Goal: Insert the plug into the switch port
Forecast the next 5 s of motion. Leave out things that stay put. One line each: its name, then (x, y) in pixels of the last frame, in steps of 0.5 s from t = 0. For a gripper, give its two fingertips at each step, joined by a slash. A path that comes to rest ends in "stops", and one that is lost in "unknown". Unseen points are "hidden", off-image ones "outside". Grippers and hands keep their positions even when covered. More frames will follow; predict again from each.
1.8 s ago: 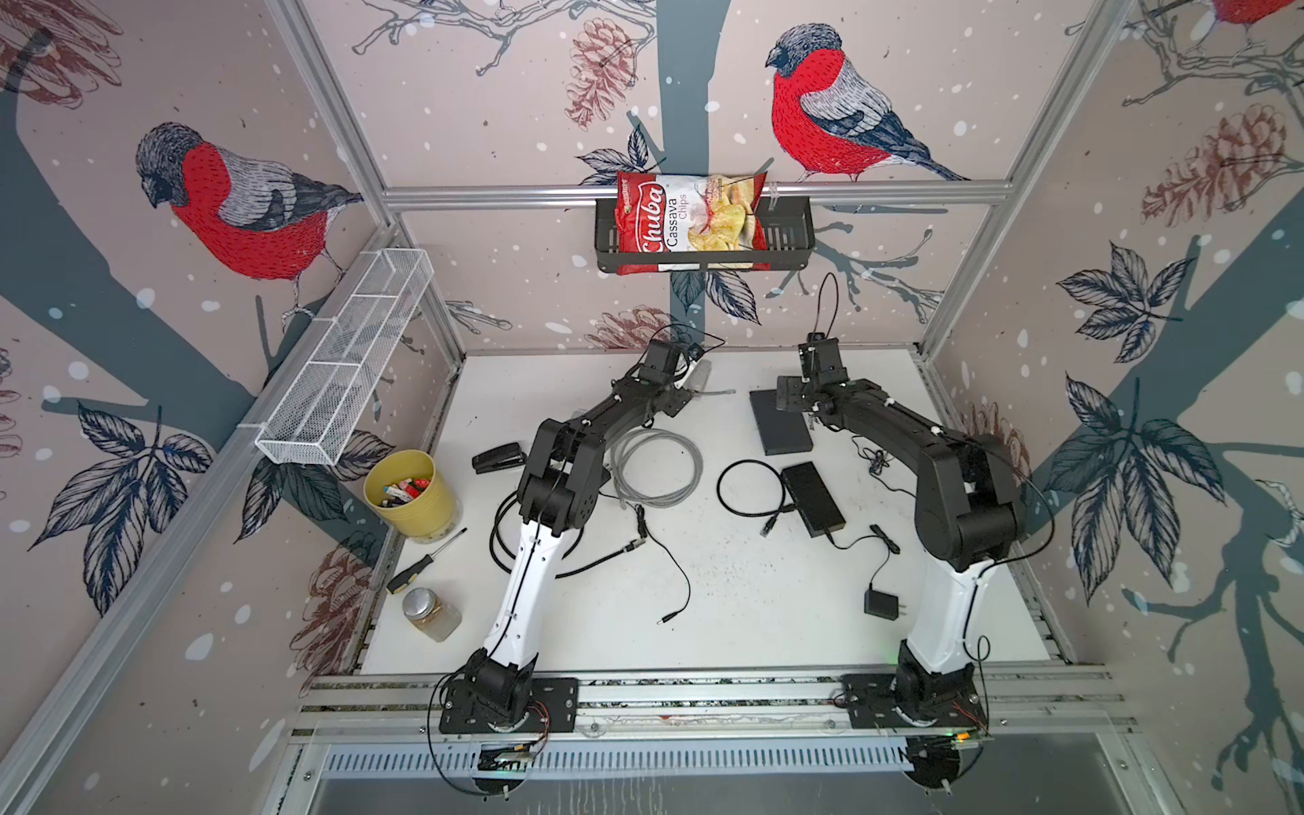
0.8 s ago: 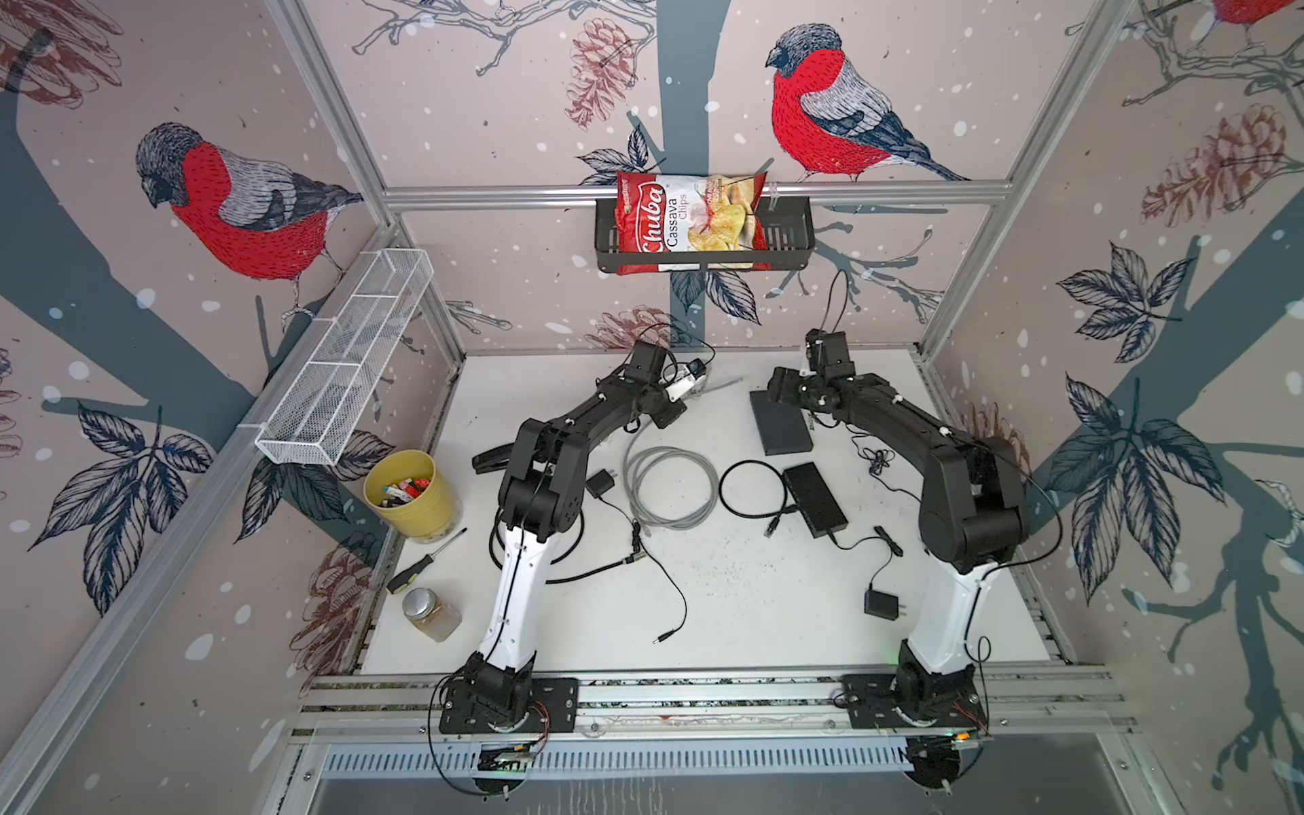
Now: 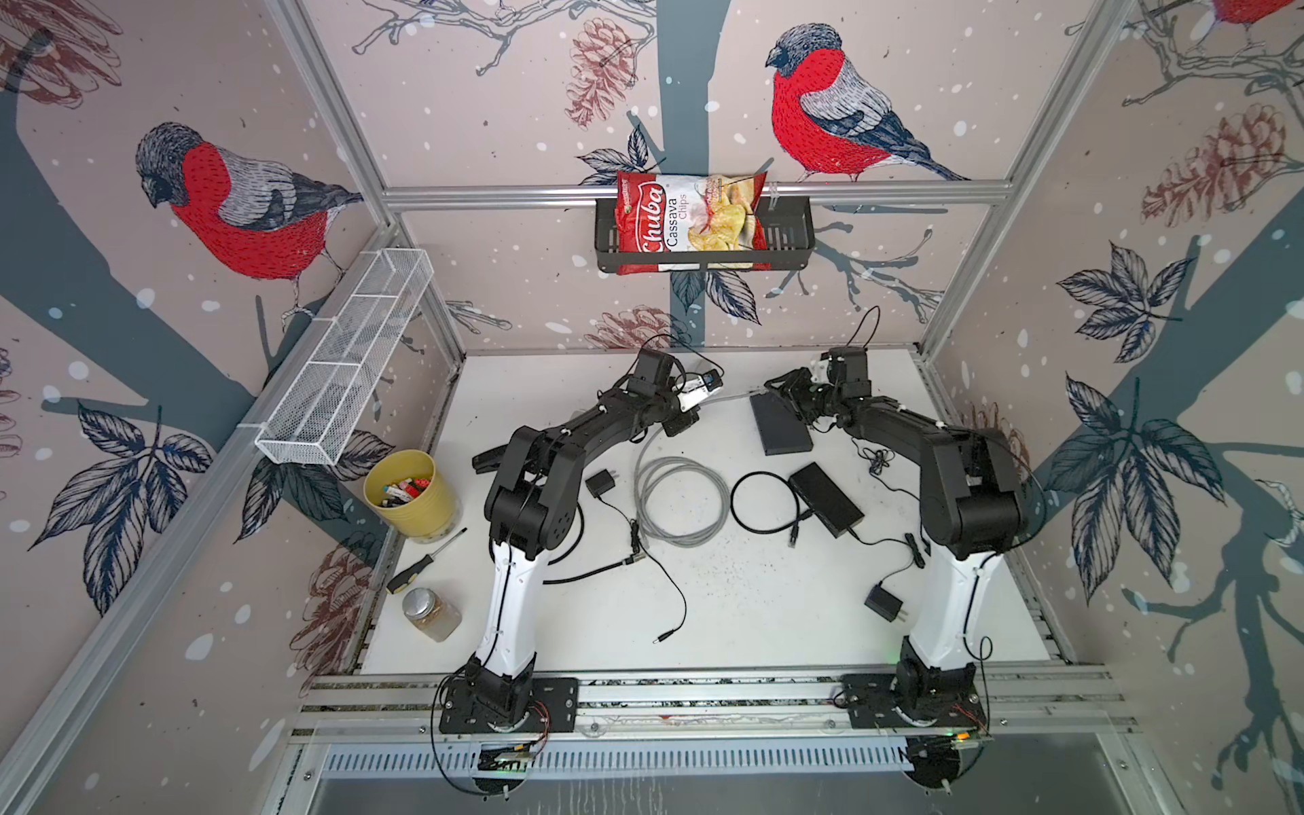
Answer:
robot's left gripper: (696, 406)/(697, 408) (697, 405)/(698, 407) (694, 398)/(702, 412) (745, 381)/(758, 396) (743, 388)/(752, 397) (748, 394)/(751, 397) (749, 393)/(751, 396) (746, 402)/(748, 405) (739, 424)/(740, 427) (745, 439)/(745, 443) (743, 435)/(744, 439)
robot's right gripper: (767, 383)/(774, 395) (767, 385)/(770, 390) (766, 384)/(767, 385) (756, 387)/(757, 388) (756, 388)/(757, 389) (755, 388)/(756, 389) (760, 387)/(764, 395) (770, 390)/(776, 399) (781, 405)/(797, 417) (795, 419)/(821, 430) (790, 418)/(817, 429)

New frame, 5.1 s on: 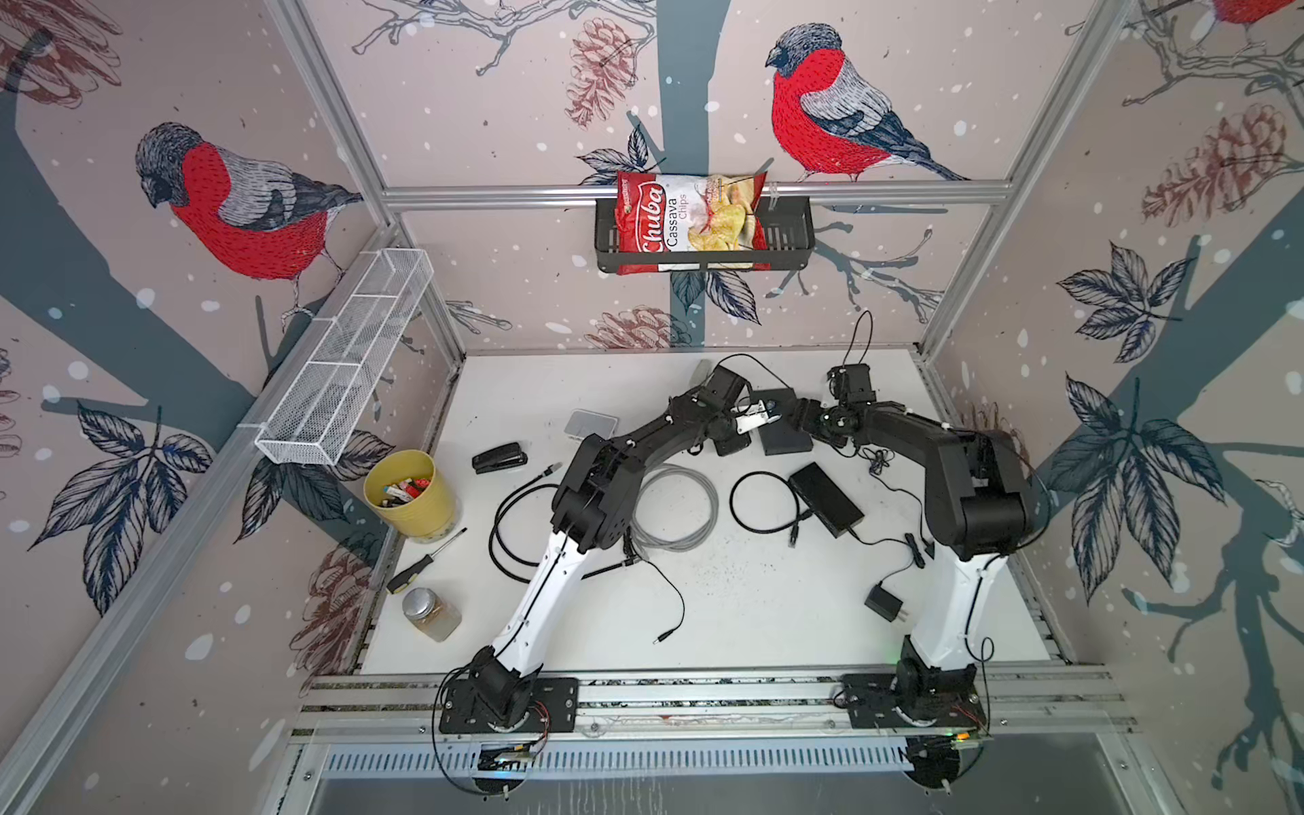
coiled grey ethernet cable: (670, 499) (668, 522) (672, 525) stops
robot's left gripper: (743, 431)/(744, 435) (741, 447)/(743, 450) (751, 447)/(754, 450) (756, 447)/(758, 450) (757, 451)/(759, 454) (761, 449)/(763, 453) (763, 449)/(765, 452) (768, 454)/(770, 457) stops

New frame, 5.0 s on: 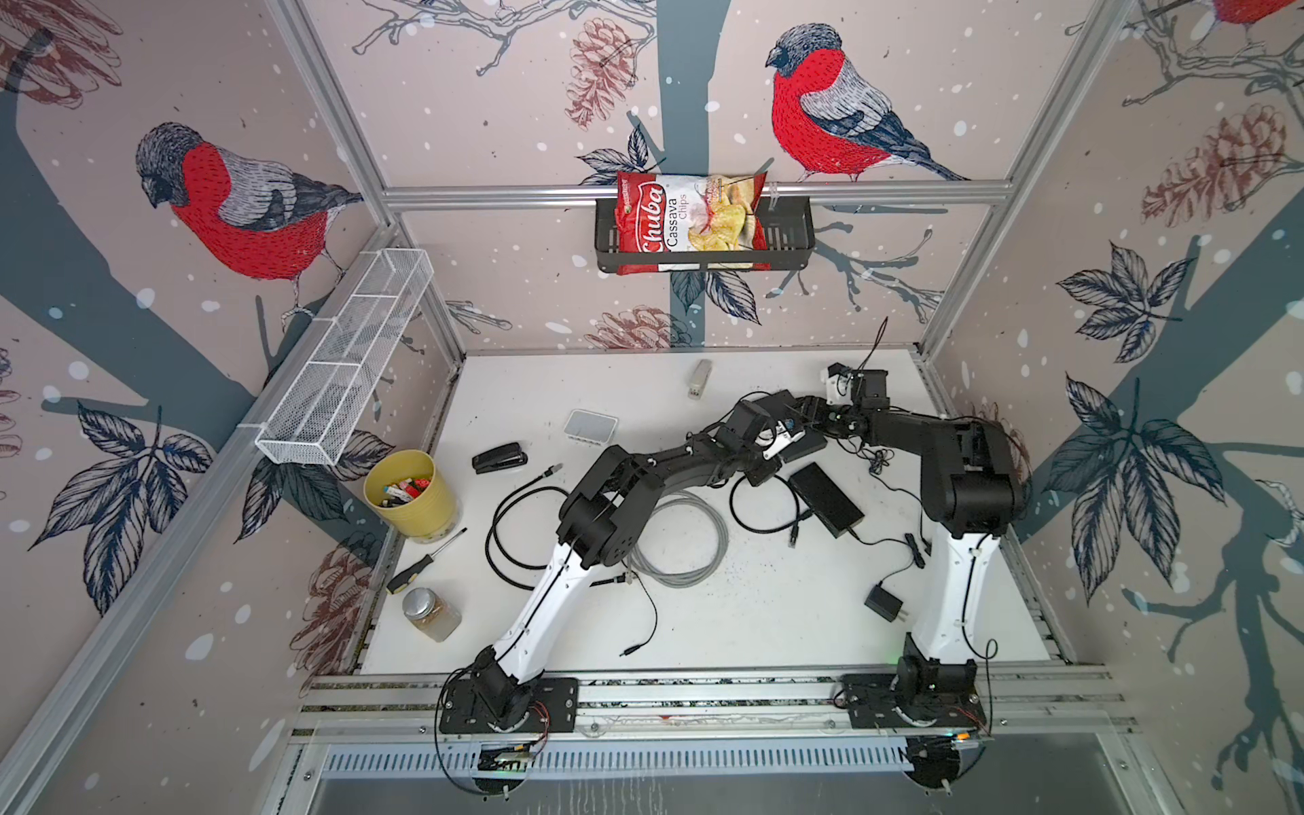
robot's left gripper: (775, 456)/(778, 459) (776, 454)/(778, 458) (774, 449)/(777, 452) (772, 447)/(774, 451) (770, 446)/(772, 449) (751, 437)/(758, 452) (749, 443)/(752, 451) (739, 436)/(745, 453) (744, 444)/(745, 448) stops

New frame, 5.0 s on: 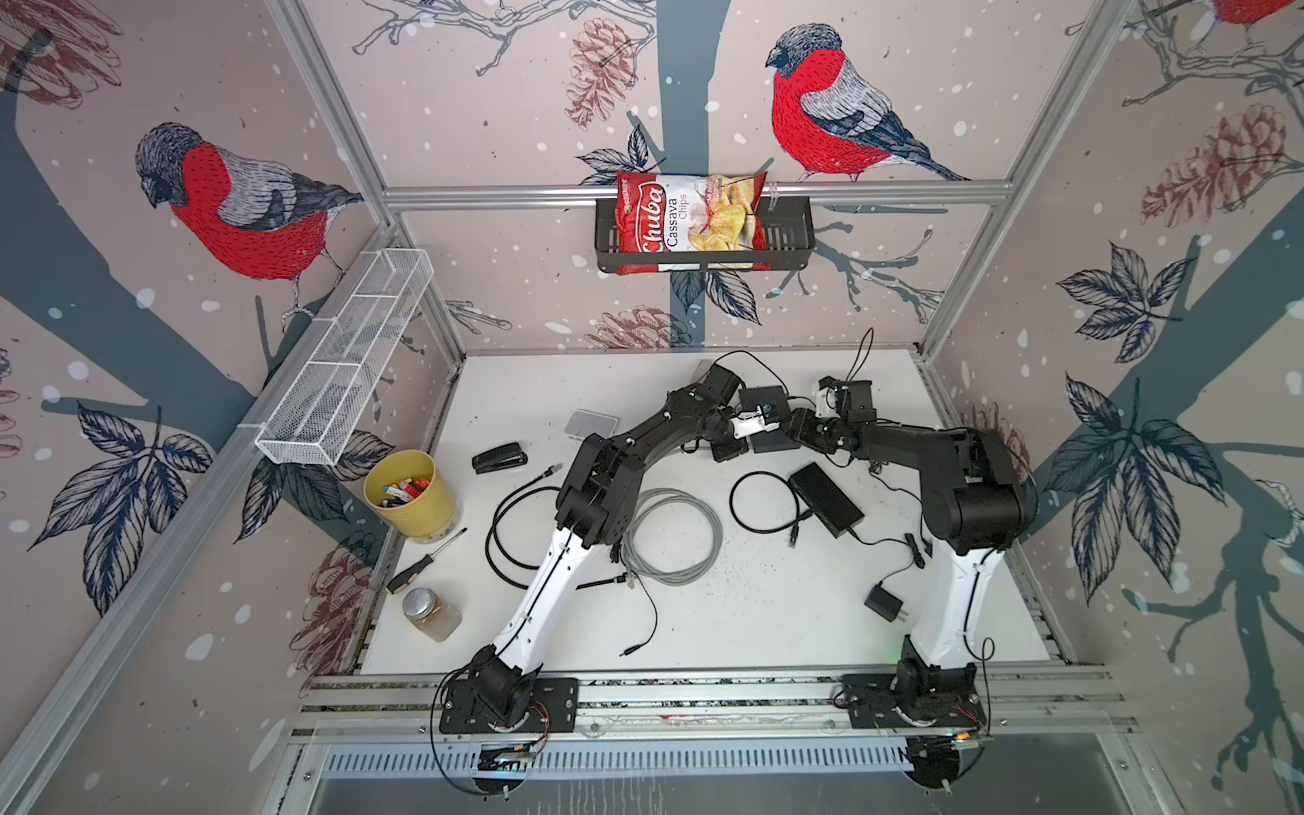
dark grey network switch: (768, 418) (768, 418) (772, 420) (772, 420) (770, 420) (770, 420) (794, 410) (818, 399) (827, 395) stops
coiled grey ethernet cable: (672, 526) (672, 526) (672, 526) (672, 526) (672, 526) (672, 526) (682, 491) (691, 456) (695, 442) stops
robot's left gripper: (747, 448)/(748, 449) (748, 446)/(749, 448) (745, 444)/(749, 454) (704, 407)/(726, 442) (681, 388)/(714, 410) (673, 391)/(709, 411) (650, 383)/(690, 397) (650, 370)/(691, 384) (653, 370)/(694, 383) (598, 374)/(641, 375) (559, 407)/(600, 396)
robot's right gripper: (775, 431)/(792, 439) (774, 430)/(791, 437) (782, 421)/(802, 435) (770, 428)/(807, 439) (755, 428)/(794, 433) (749, 414)/(791, 414) (757, 410)/(796, 408) (801, 380)/(835, 390) (810, 374)/(846, 387) (778, 380)/(817, 390) (736, 420)/(774, 424)

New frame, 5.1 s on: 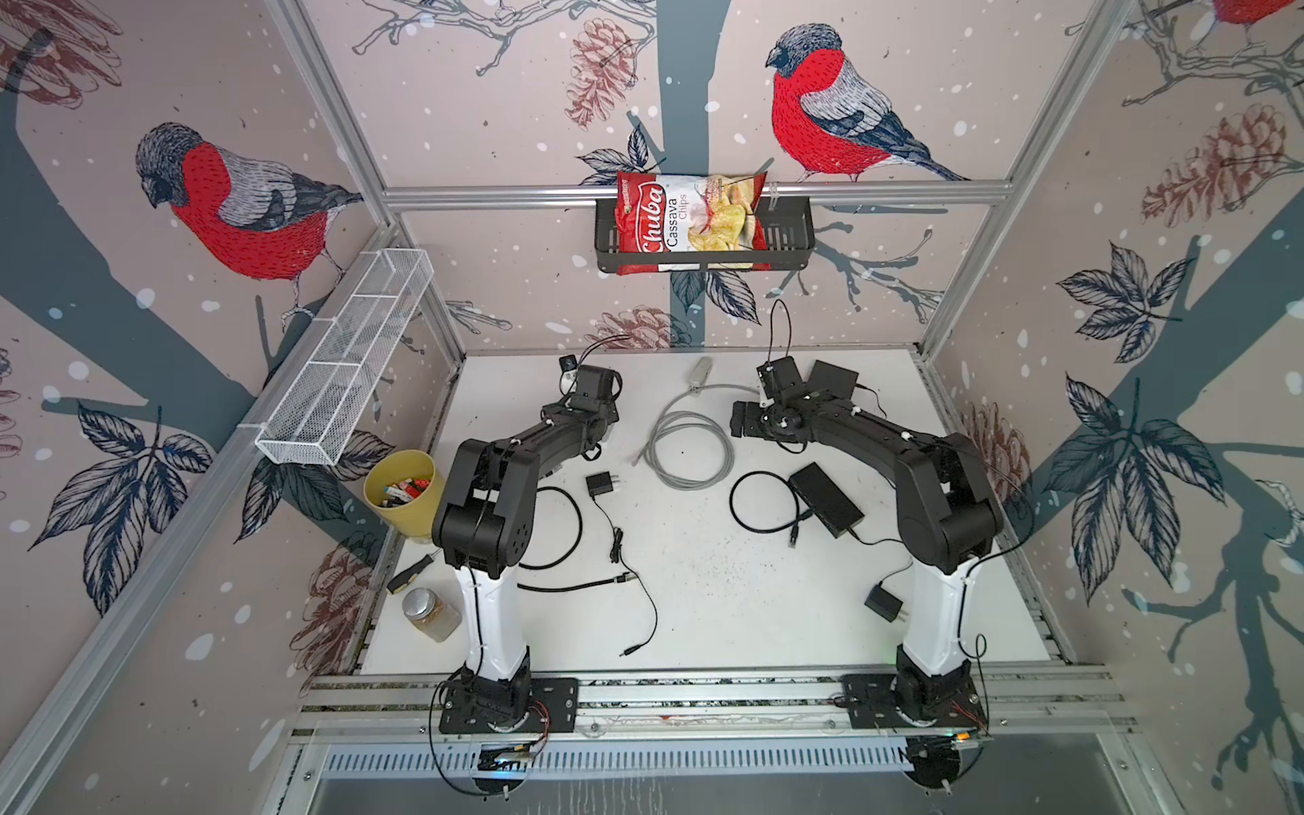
small white network switch: (591, 426) (591, 426) (599, 431) (617, 444) (629, 463) (638, 473) (642, 475) (642, 475) (644, 477) (656, 485) (660, 487)
robot's left gripper: (553, 413)/(595, 402) (556, 421)/(592, 403) (564, 428)/(598, 408) (595, 424)/(626, 423) (601, 437)/(631, 439) (625, 450)/(653, 452) (595, 431)/(625, 424) (580, 416)/(612, 407) stops
robot's right gripper: (733, 423)/(771, 427) (717, 438)/(754, 440) (718, 444)/(756, 446) (723, 444)/(760, 446) (724, 439)/(761, 442) (725, 440)/(763, 442) (686, 467)/(723, 461) (638, 496)/(676, 480) (631, 492)/(664, 476) (655, 511)/(686, 494) (660, 529)/(698, 504)

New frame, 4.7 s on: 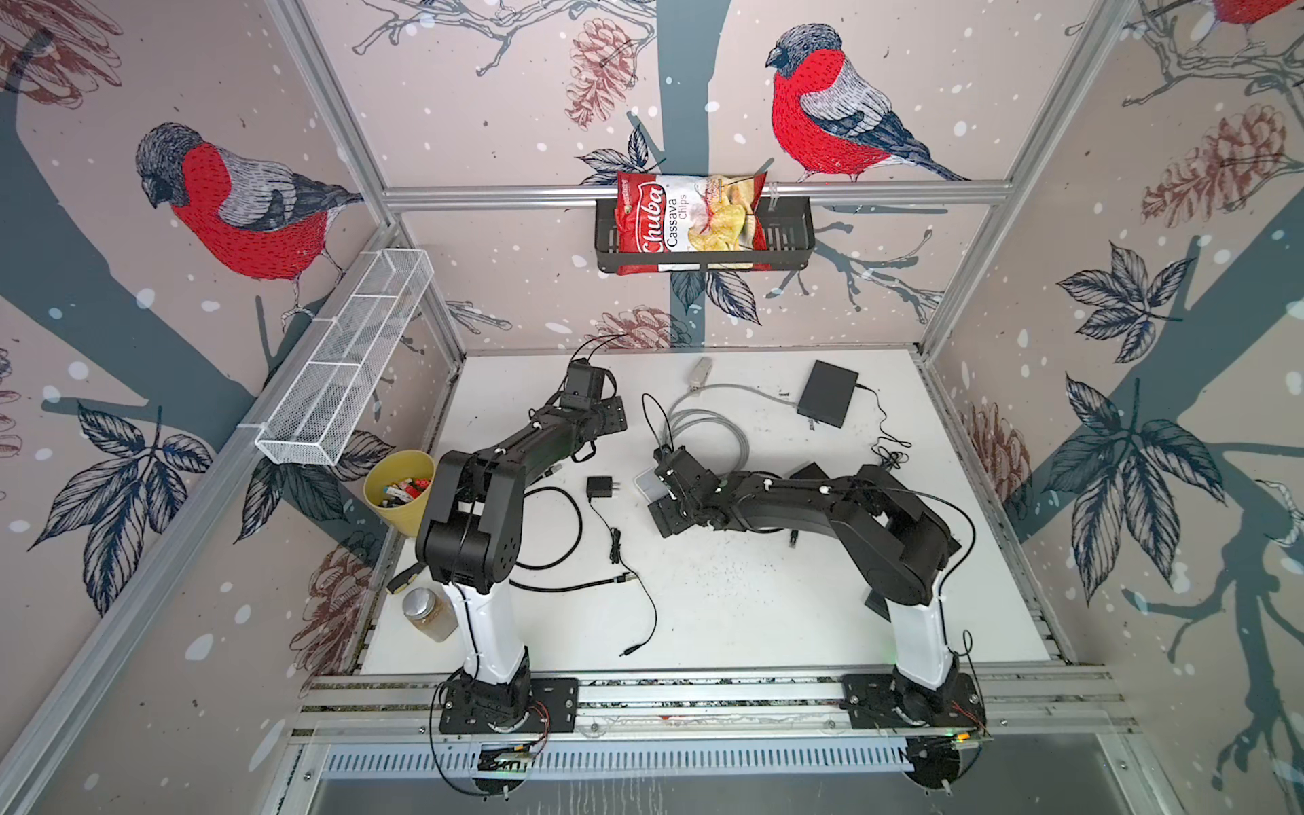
small black power adapter with thin cord: (617, 546) (617, 546) (617, 546) (633, 536) (646, 529) stops
robot's left gripper: (585, 419)/(617, 412) (583, 420)/(617, 411) (584, 419)/(618, 411) (588, 417)/(622, 409) (593, 415)/(628, 409) (613, 431)/(646, 427) (616, 428)/(648, 425) (647, 479)/(669, 479) (712, 530)/(729, 532) (727, 545)/(738, 546) (726, 542)/(729, 542)
robot's right gripper: (657, 513)/(691, 494) (664, 564)/(689, 546) (640, 601)/(656, 590) (668, 577)/(671, 576) (708, 542)/(729, 533) (730, 575)/(750, 568) (731, 576)/(736, 574) (733, 550)/(733, 550) (730, 532)/(730, 532) stops

